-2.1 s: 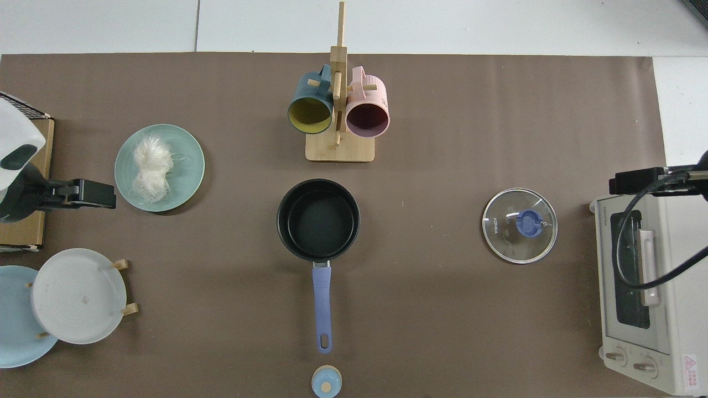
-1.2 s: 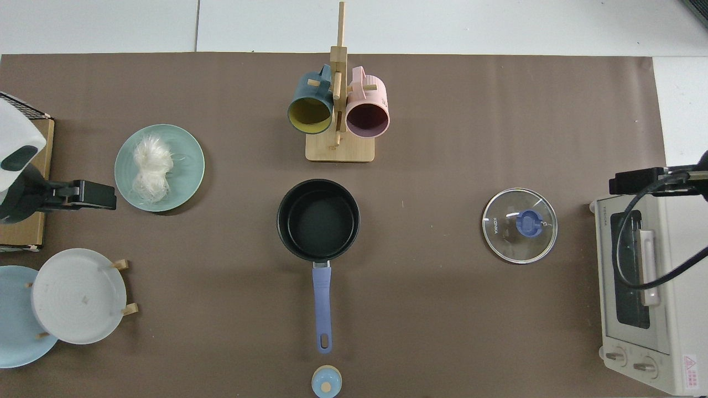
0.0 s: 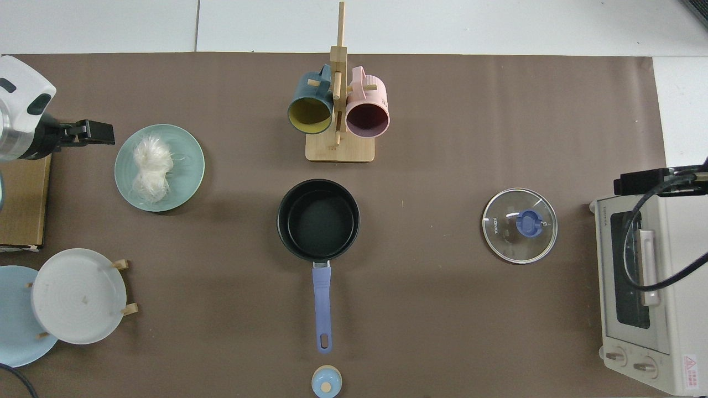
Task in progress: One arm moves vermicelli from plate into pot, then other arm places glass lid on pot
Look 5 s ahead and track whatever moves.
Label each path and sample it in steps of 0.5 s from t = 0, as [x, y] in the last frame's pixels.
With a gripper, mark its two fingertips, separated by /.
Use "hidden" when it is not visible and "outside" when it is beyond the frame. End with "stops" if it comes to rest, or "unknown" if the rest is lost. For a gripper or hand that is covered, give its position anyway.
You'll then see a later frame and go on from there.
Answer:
white vermicelli bundle: [153, 168] [153, 168] [153, 168] [153, 168] [153, 170] [154, 164] [162, 159] [217, 188] [291, 222] [313, 231] [318, 230]
glass lid with blue knob: [519, 226] [519, 226] [519, 226] [519, 226] [519, 226] [519, 226] [519, 226] [519, 226] [520, 225] [525, 218] [530, 205]
robot's left gripper: [111, 138]/[61, 145] [142, 142]/[99, 151] [160, 149]/[121, 158] [174, 153]/[135, 163] [170, 156]/[140, 163] [166, 151]/[148, 154] [189, 150]/[168, 153] [294, 194]/[273, 199] [317, 205]/[298, 209] [329, 215]/[312, 218] [331, 211]/[311, 215]
robot's right gripper: [680, 186]/[619, 189] [655, 179]/[597, 182] [585, 170]/[536, 170] [552, 199]/[509, 199] [550, 218]/[510, 217] [546, 228]/[507, 227] [543, 231]/[506, 231] [545, 227]/[507, 226] [535, 226]/[517, 227] [539, 217]/[521, 218] [544, 202]/[524, 204]

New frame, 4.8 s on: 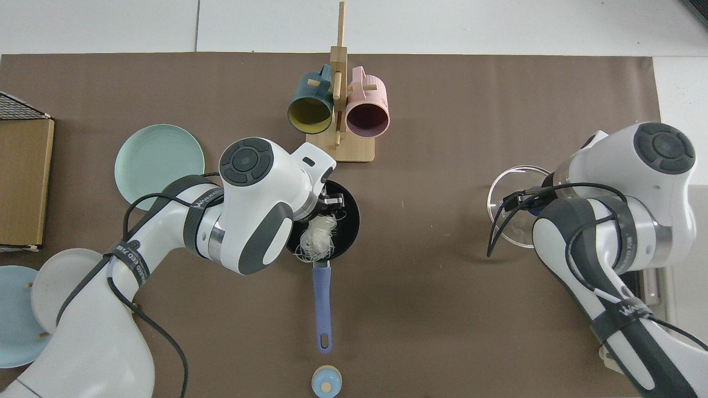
white vermicelli bundle: [317, 233] [320, 225] [321, 219] [321, 219] [321, 219] hidden hidden hidden hidden hidden hidden
glass lid with blue knob: [528, 207] [534, 201] [486, 213] [416, 235] [368, 255] hidden hidden hidden [316, 218] stops
robot's left gripper: [330, 215]/[313, 218] [309, 185]/[266, 194] [174, 187]/[117, 189] [102, 200]/[42, 197] [118, 200]/[58, 197] stops
robot's right gripper: [540, 206]/[520, 208] [548, 203]/[528, 205] [501, 212]/[479, 213] [432, 235]/[409, 232] [361, 256]/[339, 249] [324, 231]/[305, 224] [320, 224]/[301, 216] [327, 223]/[309, 215] stops

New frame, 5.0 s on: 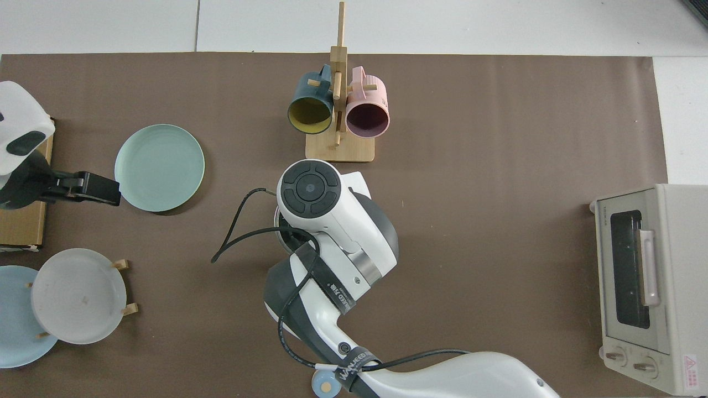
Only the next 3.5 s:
robot's right gripper: [326, 225]/[308, 216] [328, 222]/[310, 214] [335, 224]/[307, 210] [348, 226]/[308, 206] [380, 214]/[332, 192] [495, 170]/[439, 161] [605, 154]/[547, 150] [669, 200]/[606, 193]

